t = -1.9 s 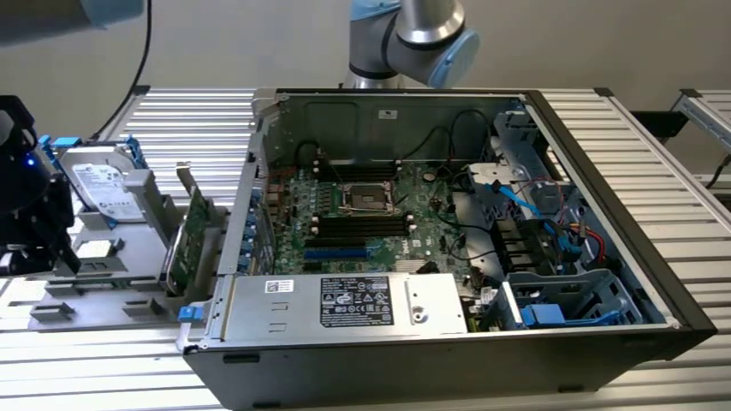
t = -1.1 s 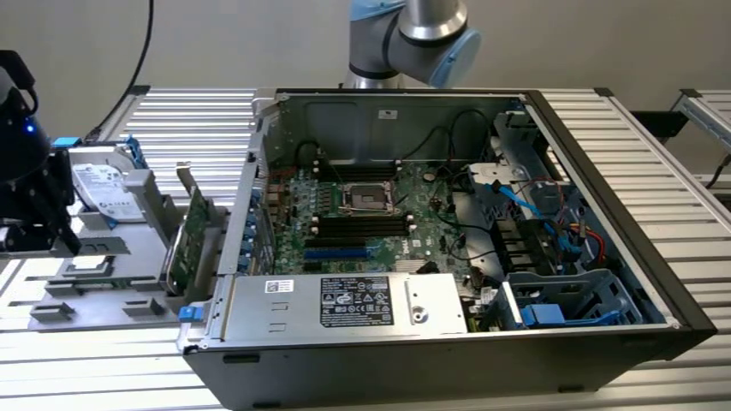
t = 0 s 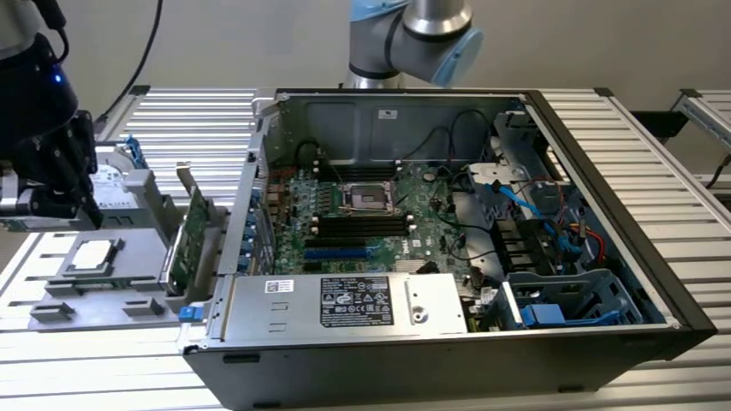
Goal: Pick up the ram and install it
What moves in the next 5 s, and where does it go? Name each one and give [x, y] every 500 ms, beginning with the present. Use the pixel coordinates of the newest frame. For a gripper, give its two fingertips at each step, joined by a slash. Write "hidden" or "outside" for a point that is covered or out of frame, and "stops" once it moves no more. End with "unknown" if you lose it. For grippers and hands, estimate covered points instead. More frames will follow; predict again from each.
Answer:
green RAM stick: [72, 220] [89, 208] [108, 198] [130, 190] [152, 186] [175, 183] [196, 180] [217, 176] [237, 172] [257, 168] [278, 164]
gripper: [91, 224]/[90, 227] [106, 211]/[104, 214] [125, 202]/[124, 205] [147, 194]/[146, 197] [169, 189]/[168, 192] [191, 186]/[190, 189] [212, 184]/[212, 187] [232, 183]/[232, 186] [251, 182]/[251, 185] [272, 178]/[272, 180] [288, 169]/[288, 171]

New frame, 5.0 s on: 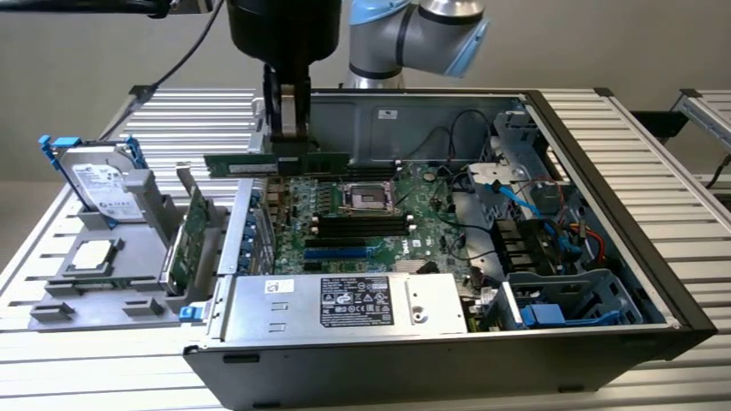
green RAM stick: [278, 164] [293, 157] [310, 152] [321, 148] [330, 146] [336, 143] [342, 140] [349, 138] [356, 137] [364, 138] [369, 140]
gripper: [288, 169]/[288, 171] [303, 159]/[304, 162] [319, 154]/[319, 157] [330, 152]/[331, 154] [339, 150]/[339, 152] [345, 148]/[346, 150] [349, 143]/[350, 145] [355, 141]/[356, 143] [364, 140]/[364, 143] [372, 141]/[372, 143] [378, 142]/[379, 145]

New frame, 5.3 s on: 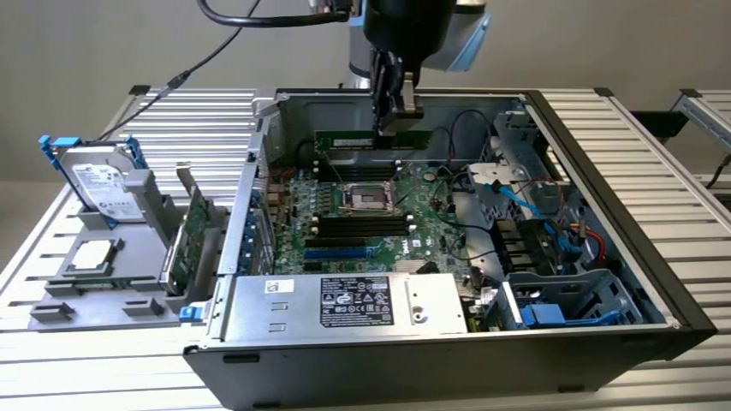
green RAM stick: [372, 140] [372, 141] [372, 142] [372, 143] [373, 144] [373, 145] [373, 145] [373, 145] [373, 145] [368, 155] [362, 165]
gripper: [379, 143]/[380, 145] [379, 142]/[379, 144] [378, 144]/[379, 146] [378, 146]/[379, 148] [379, 146]/[379, 148] [380, 147]/[380, 149] [380, 147]/[380, 149] [380, 147]/[380, 149] [380, 147]/[380, 149] [375, 154]/[375, 156] [367, 167]/[368, 169]

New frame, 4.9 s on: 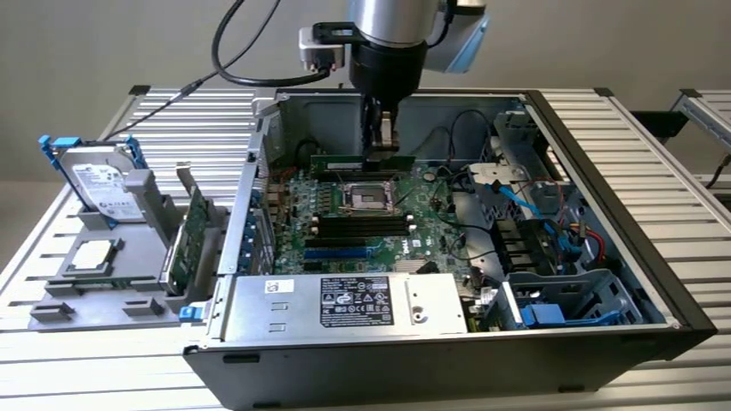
green RAM stick: [362, 164] [361, 169] [360, 175] [361, 179] [362, 185] [364, 190] [365, 195] [367, 200] [368, 204] [367, 208] [366, 213]
gripper: [368, 166]/[369, 168] [366, 171]/[366, 173] [366, 177]/[366, 178] [366, 182]/[367, 184] [368, 187]/[368, 189] [368, 192]/[369, 194] [371, 197]/[372, 199] [373, 201]/[374, 203] [374, 205]/[374, 207] [373, 210]/[374, 211] [371, 213]/[371, 215]

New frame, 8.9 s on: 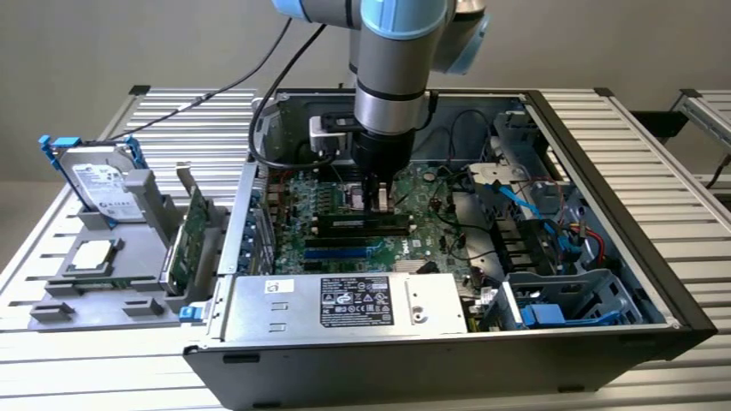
gripper: [369, 222]/[370, 224] [369, 223]/[370, 225] [369, 223]/[370, 225] [369, 224]/[370, 226] [369, 224]/[370, 226] [369, 225]/[369, 226] [369, 225]/[369, 227] [368, 220]/[370, 232] [368, 212]/[371, 232] [368, 204]/[372, 225] [368, 200]/[372, 220]

